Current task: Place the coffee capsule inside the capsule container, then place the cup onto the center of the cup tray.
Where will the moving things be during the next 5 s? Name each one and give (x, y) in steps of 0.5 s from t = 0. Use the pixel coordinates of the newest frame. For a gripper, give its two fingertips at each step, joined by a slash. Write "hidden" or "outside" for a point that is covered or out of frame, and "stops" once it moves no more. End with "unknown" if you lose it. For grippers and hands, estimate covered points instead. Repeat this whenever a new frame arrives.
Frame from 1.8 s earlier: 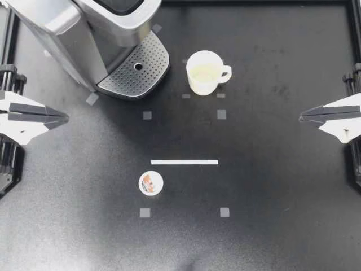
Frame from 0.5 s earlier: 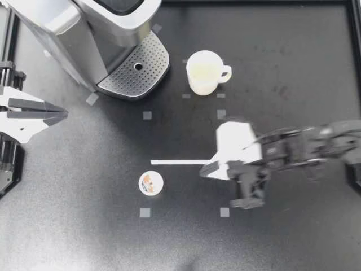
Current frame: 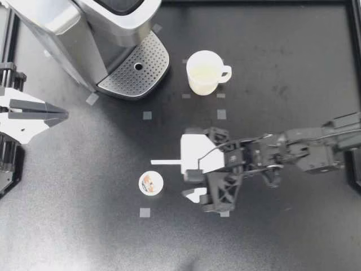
white coffee capsule: (151, 183) (151, 183) (151, 183) (151, 183) (151, 183) (152, 183) (161, 178) (195, 166) (220, 160) (244, 155) (243, 156)
robot's left gripper: (61, 114)/(60, 118) (62, 116)/(61, 120) (62, 116)/(61, 120) (61, 116)/(61, 120) (62, 116)/(61, 121) (62, 116)/(61, 121) (86, 106)/(85, 110) (141, 71)/(142, 75) (154, 53)/(155, 57) (148, 35)/(149, 39) (146, 29)/(147, 32)
robot's right gripper: (188, 197)/(187, 158) (172, 201)/(171, 159) (162, 202)/(162, 161) (156, 203)/(155, 162) (151, 203)/(151, 163) (151, 197)/(151, 170) (160, 192)/(161, 164) (200, 174)/(202, 146) (228, 170)/(229, 143) (248, 164)/(248, 137) (247, 166)/(247, 139)

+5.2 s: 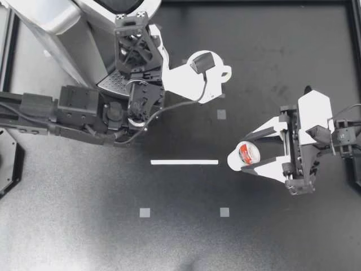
white coffee capsule: (243, 156) (243, 156) (241, 156) (240, 155) (237, 155) (234, 154) (228, 151) (218, 78) (188, 25) (157, 13) (149, 10)
silver coffee machine lid: (118, 8) (116, 5) (112, 2) (109, 2) (107, 2) (104, 2) (100, 1) stops
robot's left gripper: (147, 24)/(147, 27) (140, 10)/(141, 14) outside outside outside outside outside outside outside outside outside
robot's right gripper: (247, 166)/(247, 139) (246, 166)/(246, 139) (245, 165)/(245, 138) (244, 165)/(244, 138) (241, 164)/(241, 137) (238, 163)/(238, 136) (232, 160)/(232, 132) (225, 95)/(230, 61) (189, 37)/outside (153, 27)/outside (149, 23)/outside

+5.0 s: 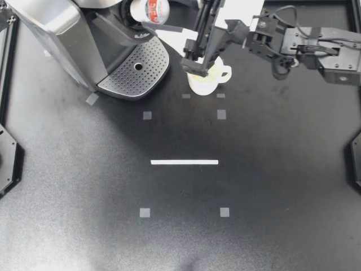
white coffee capsule: (149, 10) (146, 8) (142, 11) (140, 12) (139, 12) (139, 12) hidden hidden hidden hidden hidden
silver coffee machine lid: (100, 1) (100, 1) (100, 1) (100, 1) (100, 1) (100, 1) (110, 5) (112, 2) (115, 4) (116, 6) (118, 8)
robot's right gripper: (149, 23)/outside (145, 20)/outside (138, 31)/outside (138, 31)/outside (173, 56)/(187, 7) (206, 55)/(215, 19) (206, 57)/(216, 20) (210, 57)/(219, 20) (214, 58)/(223, 22) (224, 58)/(233, 21) (241, 47)/(252, 15)

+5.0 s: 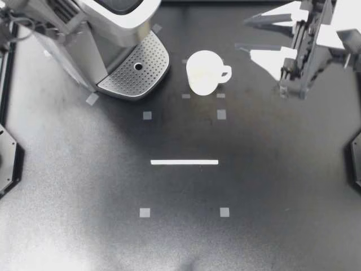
cream mug: (206, 73) (206, 73) (206, 73) (206, 73) (206, 73) (206, 73) (206, 73) (201, 76) (185, 70) (163, 60) (158, 58)
robot's left gripper: outside outside outside outside outside outside outside outside outside/(26, 4) (25, 12)/(27, 16) (26, 12)/(28, 16)
robot's right gripper: (241, 47)/(252, 15) (236, 61)/(241, 32) (231, 78)/(231, 53) (229, 79)/(229, 55) (227, 76)/(228, 54) (228, 81)/(228, 59) (225, 77)/(225, 63) (223, 76)/(223, 71) (211, 70)/(211, 64) (185, 61)/(185, 55) (175, 57)/(175, 52)

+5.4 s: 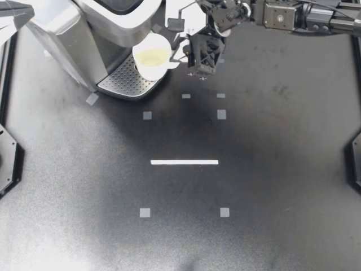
cream mug: (153, 56) (148, 55) (144, 56) stops
robot's left gripper: (26, 12)/(28, 16) (27, 13)/(29, 17) (27, 15)/(29, 19) (27, 15)/(29, 18) (28, 15)/(30, 19) outside outside outside outside outside outside
robot's right gripper: (174, 58)/(174, 52) (168, 55)/(168, 50) (164, 57)/(164, 51) (162, 66)/(164, 41) (172, 69)/(174, 43) (194, 70)/(195, 45) (213, 75)/(215, 60) (218, 68)/(221, 54) (218, 68)/(221, 54) (217, 69)/(220, 55) (217, 71)/(220, 57)

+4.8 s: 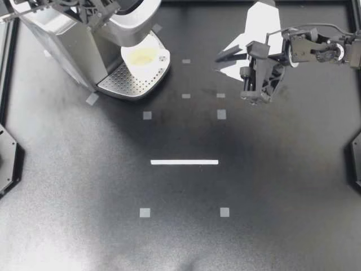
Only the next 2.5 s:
robot's right gripper: (217, 70)/(220, 55) (216, 70)/(219, 56) (216, 70)/(219, 55) (215, 70)/(218, 56) (216, 71)/(219, 57) (217, 79)/(220, 65)

